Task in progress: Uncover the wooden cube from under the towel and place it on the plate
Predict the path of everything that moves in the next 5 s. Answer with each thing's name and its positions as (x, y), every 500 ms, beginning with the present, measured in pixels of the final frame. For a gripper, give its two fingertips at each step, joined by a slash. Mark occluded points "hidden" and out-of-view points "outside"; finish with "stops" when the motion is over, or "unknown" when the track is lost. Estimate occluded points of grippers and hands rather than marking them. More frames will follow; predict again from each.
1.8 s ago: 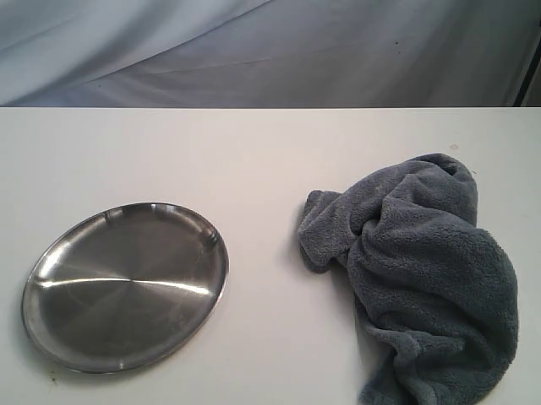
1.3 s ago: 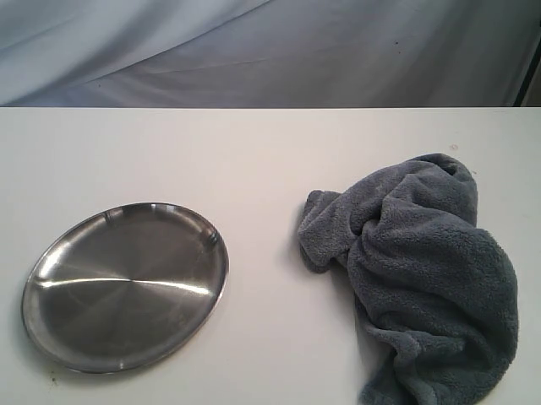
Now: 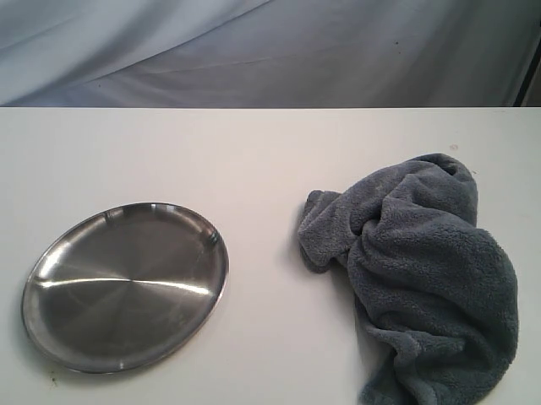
robot's right gripper: outside outside outside outside outside (466, 263)/(466, 263) (349, 281)/(349, 281) (375, 333)/(375, 333) (447, 366)/(447, 366) outside (526, 218)/(526, 218)

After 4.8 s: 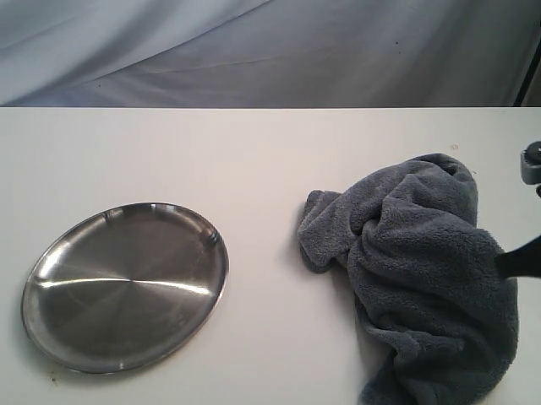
robot's right gripper: outside (449, 148)/(449, 148) (365, 167)/(365, 167) (351, 257)/(351, 257) (488, 317)/(488, 317) outside (525, 236)/(525, 236) (454, 178)/(454, 178) (381, 176)/(381, 176) (358, 266)/(358, 266) (494, 280)/(494, 280)

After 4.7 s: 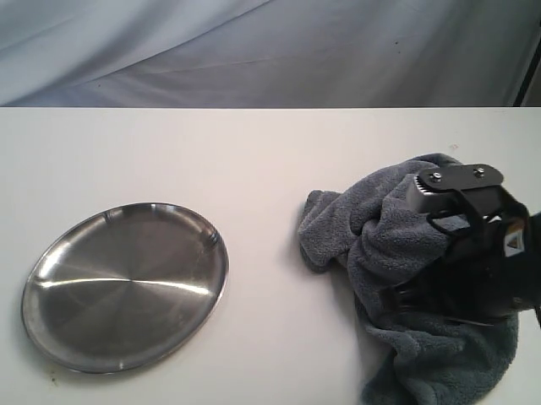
grey towel: (420, 274) (420, 274) (420, 274) (420, 274) (420, 274) (420, 275) (420, 273) (419, 267) (417, 253) (413, 198) (408, 149)
robot's right gripper: (412, 302)/(412, 302) (529, 266)/(529, 266) (463, 200)/(463, 200) (446, 206)/(452, 205) (416, 209)/(468, 197) (406, 234)/(456, 222) (418, 242)/(444, 236) (431, 223)/(434, 223) (447, 130)/(450, 129) (454, 44)/(456, 44) outside

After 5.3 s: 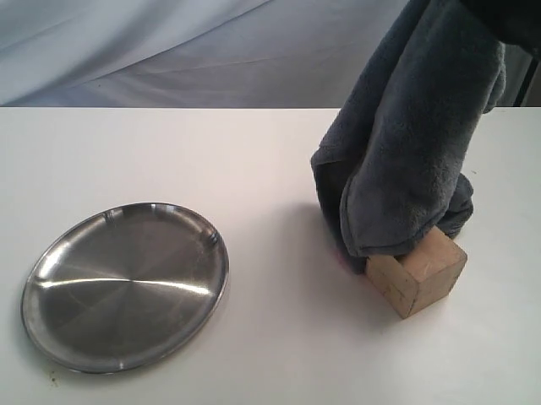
grey towel: (406, 139) (397, 159) (388, 178) (383, 190) stops
robot's right gripper: outside outside (376, 136)/(378, 136) (366, 119)/(390, 118) (350, 95)/(398, 85) (388, 144)/(440, 125) (407, 218)/(458, 201) (409, 223)/(456, 198) (409, 226)/(455, 199) (386, 254)/(453, 219) (381, 273)/(448, 243)

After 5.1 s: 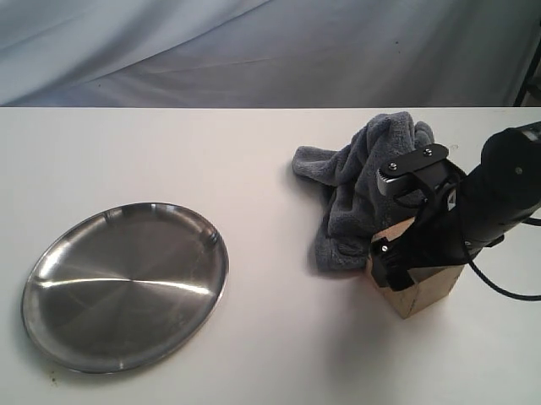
wooden cube: (416, 267) (414, 267) (402, 265) (359, 252) (272, 239) (177, 244) (147, 256) (138, 269) (138, 276) stops
robot's right gripper: (380, 277)/(446, 247) (387, 278)/(440, 256) (385, 280)/(439, 259) (346, 275)/(402, 251) (243, 239)/(296, 204) (157, 261)/(202, 215) (132, 277)/(168, 226) (129, 294)/(160, 240) (131, 298)/(160, 245) (127, 303)/(157, 247) (119, 305)/(157, 236)

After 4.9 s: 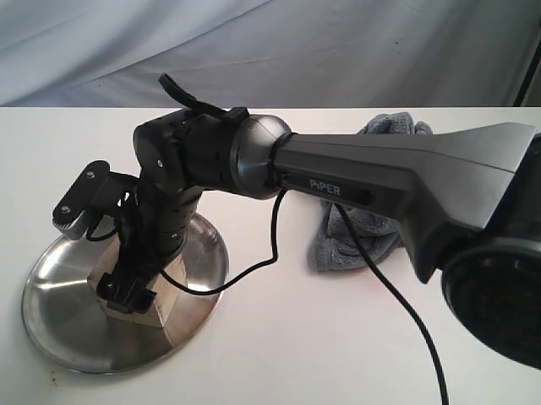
robot's right gripper: (122, 308)/(158, 240) (109, 234)/(165, 167) (285, 138)/(334, 117) (520, 98)/(528, 97) outside outside outside outside stops

